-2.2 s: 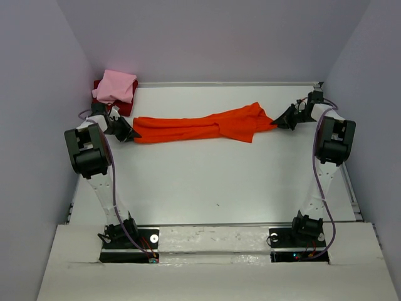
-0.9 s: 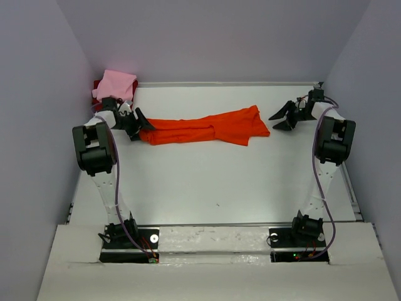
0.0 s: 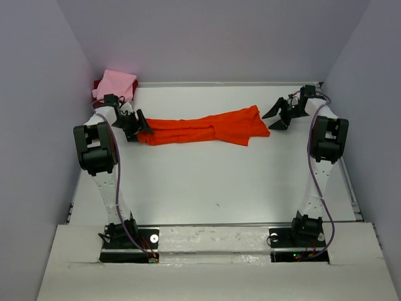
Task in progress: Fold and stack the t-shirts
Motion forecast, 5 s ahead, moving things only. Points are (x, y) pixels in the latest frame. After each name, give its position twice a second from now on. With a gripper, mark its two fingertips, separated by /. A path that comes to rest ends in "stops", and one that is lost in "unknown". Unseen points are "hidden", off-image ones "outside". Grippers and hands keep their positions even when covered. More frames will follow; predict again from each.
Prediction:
orange t-shirt: (206, 129) (205, 130) (205, 130) (207, 133) (206, 133) (206, 136) (209, 145) (213, 152) stops
robot's left gripper: (144, 140)/(153, 133) (143, 141)/(153, 134) (143, 142)/(153, 136) (148, 148)/(149, 147) (145, 146)/(146, 146) (143, 144)/(143, 144) (150, 155)/(150, 154) (151, 161)/(153, 161) (142, 165)/(158, 156) (141, 144)/(157, 135) (158, 147)/(172, 138)
robot's right gripper: (262, 119)/(268, 128) (255, 129)/(255, 129) (258, 133)/(258, 133) (261, 139)/(261, 139) (261, 139)/(261, 139) (262, 142)/(262, 142) (266, 152)/(266, 152) (271, 158)/(272, 159) (269, 154)/(281, 162) (268, 142)/(279, 150) (263, 140)/(272, 149)

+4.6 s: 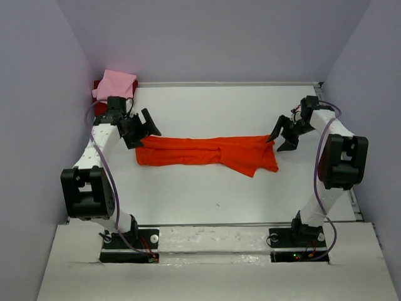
robot's left gripper: (145, 144)/(161, 135) (159, 148)/(173, 138) (163, 146)/(176, 136) (163, 148)/(176, 139) (164, 150)/(169, 147) (159, 150)/(168, 145) (155, 127)/(172, 131) (169, 131)/(182, 143) (176, 141)/(185, 152) (176, 146)/(183, 154) (175, 142)/(181, 148)
robot's right gripper: (267, 142)/(277, 150) (262, 140)/(271, 149) (258, 141)/(264, 148) (258, 146)/(258, 146) stops

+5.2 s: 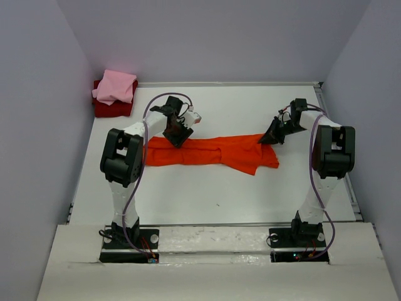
orange t-shirt: (211, 151) (211, 151) (211, 150) (210, 149) (210, 148) (210, 148) (210, 148) (210, 148) (209, 147) (209, 145) (207, 143)
robot's left gripper: (175, 142)/(181, 148) (177, 144)/(179, 146) (176, 138)/(178, 139) (176, 138)/(178, 140) (176, 138)/(178, 140) (177, 139)/(183, 145) (179, 141)/(183, 145) (181, 146)/(181, 146) (181, 145)/(181, 145) (178, 139)/(178, 139) (177, 135)/(177, 135)
robot's right gripper: (258, 143)/(258, 143) (258, 143)/(258, 143) (258, 143)/(258, 143) (259, 129)/(259, 129) (258, 132)/(258, 132) (258, 132)/(258, 132) (258, 132)/(258, 132) (258, 132)/(258, 132) (258, 130)/(258, 130) (258, 124)/(258, 124) (256, 120)/(256, 120)

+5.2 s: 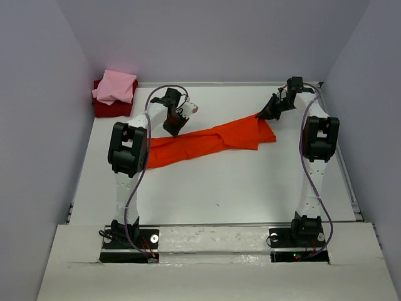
robot's left gripper: (176, 137)/(176, 137) (174, 132)/(174, 132) (175, 126)/(175, 126) (177, 127)/(177, 127) (175, 126)/(175, 126) (167, 121)/(181, 132) (170, 130)/(185, 139) (183, 141)/(195, 139) (186, 119)/(192, 119) (183, 129)/(180, 114) (145, 112)/(150, 105)
robot's right gripper: (256, 118)/(256, 118) (253, 115)/(260, 124) (255, 104)/(263, 113) (235, 123)/(235, 123) (233, 126)/(233, 126) (234, 134)/(234, 134) stops

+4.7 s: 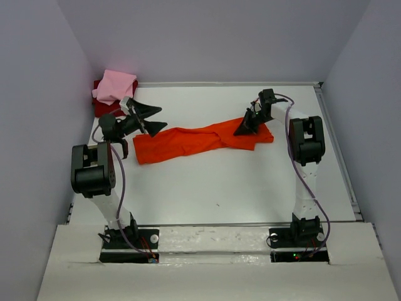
orange t-shirt: (204, 139) (204, 139) (204, 139) (204, 139) (204, 139) (202, 140) (197, 142) (198, 146) (199, 152) stops
robot's left gripper: (166, 122)/(161, 109) (133, 127)/(142, 119) (131, 158)/(140, 148) (135, 162)/(142, 154) (141, 160)/(143, 158) (137, 157)/(137, 156) (128, 159)/(129, 158) (128, 159)/(129, 159) (127, 163)/(128, 162) (116, 158)/(129, 146) (153, 140)/(165, 130)
robot's right gripper: (234, 135)/(234, 135) (234, 135)/(234, 135) (234, 135)/(234, 135) (234, 135)/(234, 135) (234, 135)/(234, 135) (235, 135)/(235, 135) (236, 138)/(236, 138) (240, 145)/(240, 145) (247, 157)/(247, 157) (248, 147)/(248, 147) (235, 140)/(235, 140)

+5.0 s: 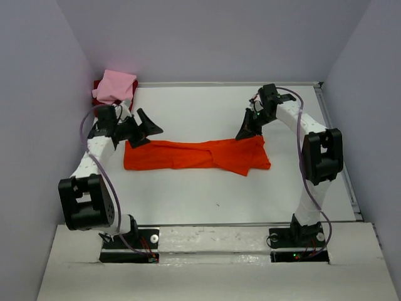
robot's left gripper: (150, 140)/(162, 130) (190, 138)/(203, 130) (197, 139)/(210, 132) (199, 137)/(212, 129) (200, 137)/(213, 129) (203, 139)/(216, 132) (201, 161)/(213, 151) (206, 151)/(217, 140) (210, 150)/(222, 140) (210, 153)/(222, 143) (212, 154)/(223, 143)
robot's right gripper: (236, 139)/(236, 139) (235, 145)/(236, 146) (246, 141)/(251, 146) (255, 145)/(260, 149) (258, 157)/(258, 157) stops

